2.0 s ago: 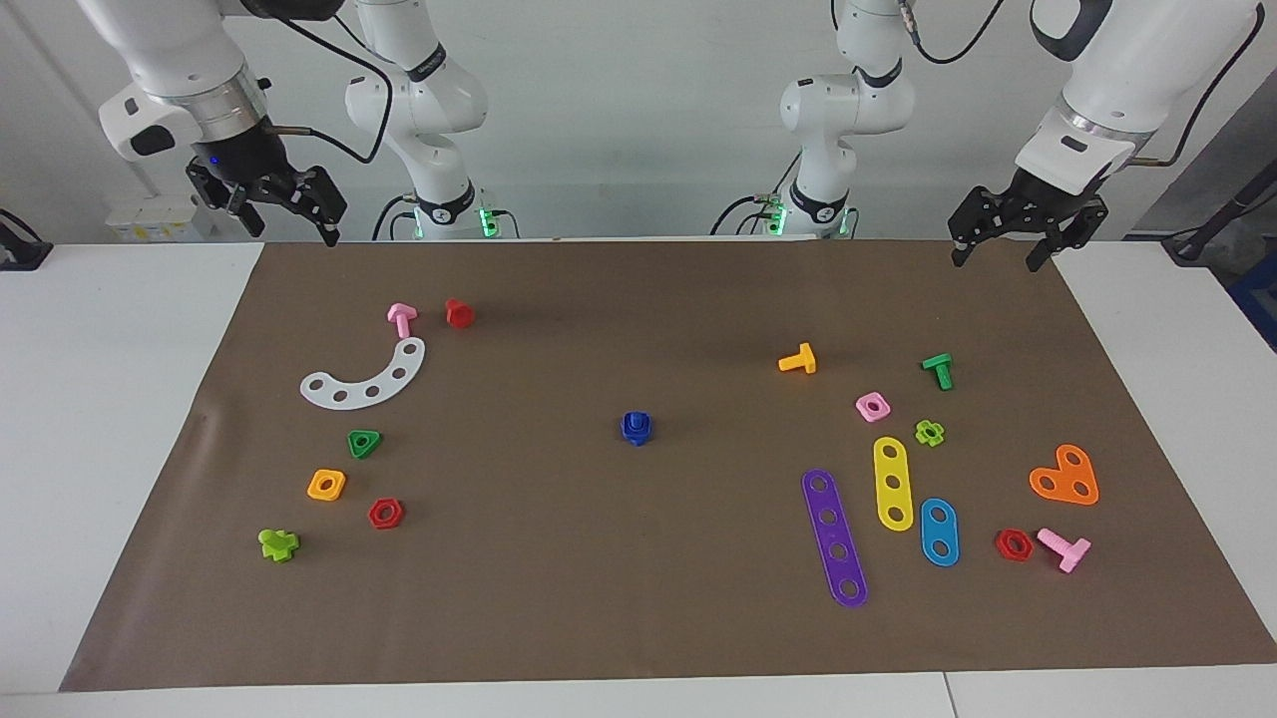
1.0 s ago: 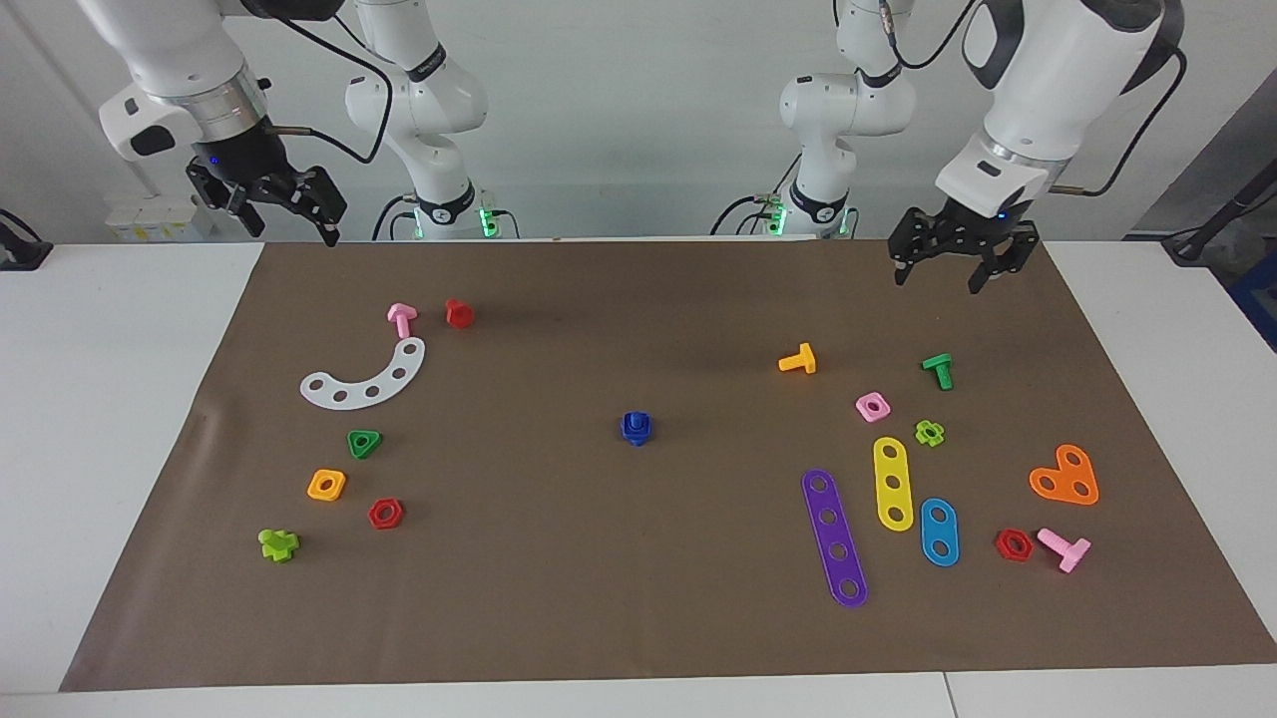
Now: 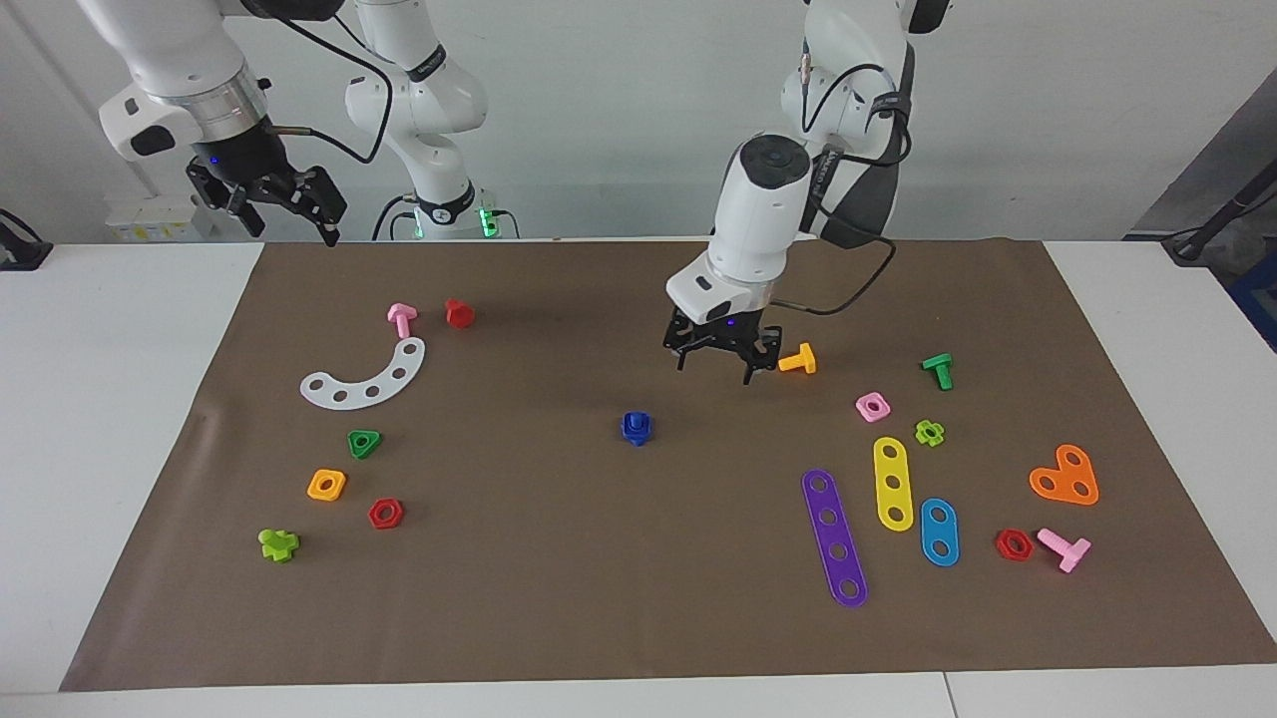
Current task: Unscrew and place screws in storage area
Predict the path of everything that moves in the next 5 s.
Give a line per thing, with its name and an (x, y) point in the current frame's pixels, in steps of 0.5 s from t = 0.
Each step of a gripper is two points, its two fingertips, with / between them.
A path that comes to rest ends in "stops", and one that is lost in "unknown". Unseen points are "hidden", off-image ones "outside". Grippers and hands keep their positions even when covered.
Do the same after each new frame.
blue square nut: (636, 423) (636, 423) (636, 423) (636, 423) (636, 423) (636, 423) (636, 423) (635, 419) (652, 398) (749, 399) (847, 417)
robot's left gripper: (685, 367)/(745, 380) (628, 401)/(685, 411) (613, 420)/(669, 430) (614, 425)/(668, 433) (613, 424)/(663, 431) (613, 422)/(659, 428) (622, 425)/(650, 428) (622, 422)/(648, 425) (629, 401)/(657, 404) (729, 389)/(757, 390) (837, 414)/(864, 415)

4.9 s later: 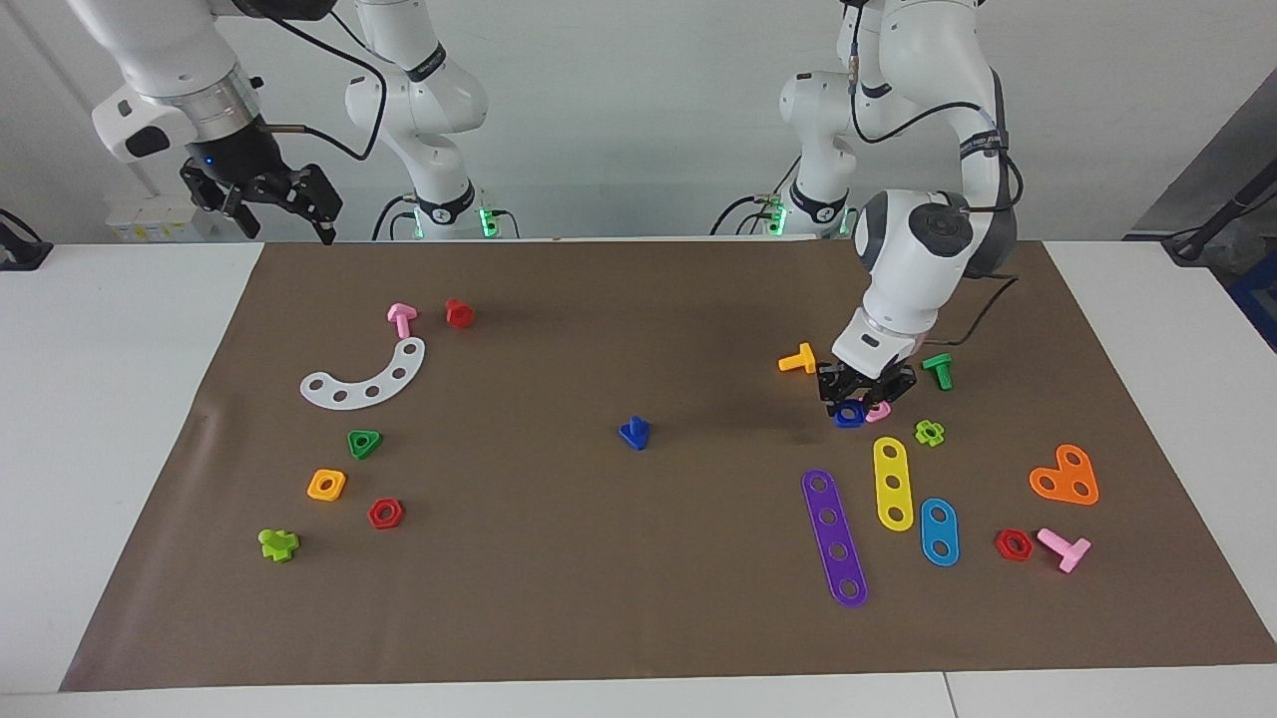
blue square nut: (848, 415) (844, 429) (838, 439) stops
blue triangle-head screw: (635, 433) (635, 433) (635, 433) (635, 433) (635, 433) (625, 430) (564, 423) (436, 439) (417, 441) stops
robot's left gripper: (833, 412)/(861, 413) (832, 427)/(858, 428) (820, 426)/(874, 430) (867, 386)/(930, 389) (964, 319)/(1037, 323) (952, 280)/(1023, 285) stops
robot's right gripper: (256, 232)/(326, 239) (375, 315)/(444, 314) (575, 392)/(636, 390) (615, 423)/(669, 419) (613, 433)/(652, 431) (627, 434)/(638, 433) (550, 414)/(563, 415) (424, 439)/(436, 438) (407, 439)/(418, 438) (374, 432)/(428, 431) (291, 353)/(362, 357)

